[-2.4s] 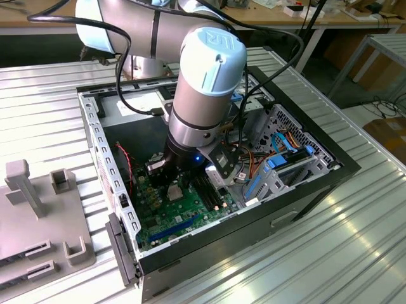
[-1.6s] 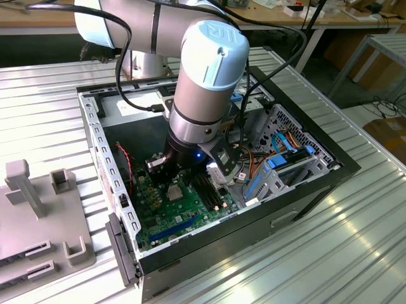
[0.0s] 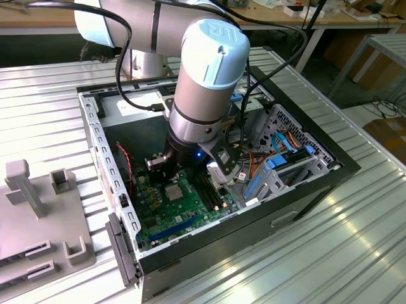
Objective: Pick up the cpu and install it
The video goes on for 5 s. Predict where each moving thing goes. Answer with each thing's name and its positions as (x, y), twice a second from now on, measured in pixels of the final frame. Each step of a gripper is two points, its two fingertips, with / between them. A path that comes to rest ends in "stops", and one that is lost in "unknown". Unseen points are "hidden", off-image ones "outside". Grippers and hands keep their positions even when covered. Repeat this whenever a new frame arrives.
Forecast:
gripper: (187, 182)/(163, 189) (182, 184)/(168, 188) (178, 184)/(172, 185) (178, 183)/(173, 185) (175, 184)/(175, 184) (175, 184)/(175, 184) (175, 184)/(175, 184) (175, 184)/(175, 184) (181, 182)/(181, 183) (186, 181)/(186, 181) (186, 181)/(186, 181)

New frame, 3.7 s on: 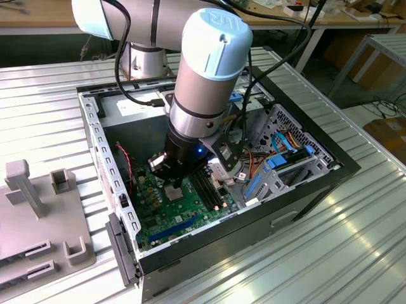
gripper: (176, 184)/(176, 184) (184, 181)/(184, 182) (186, 181)/(186, 181) stops

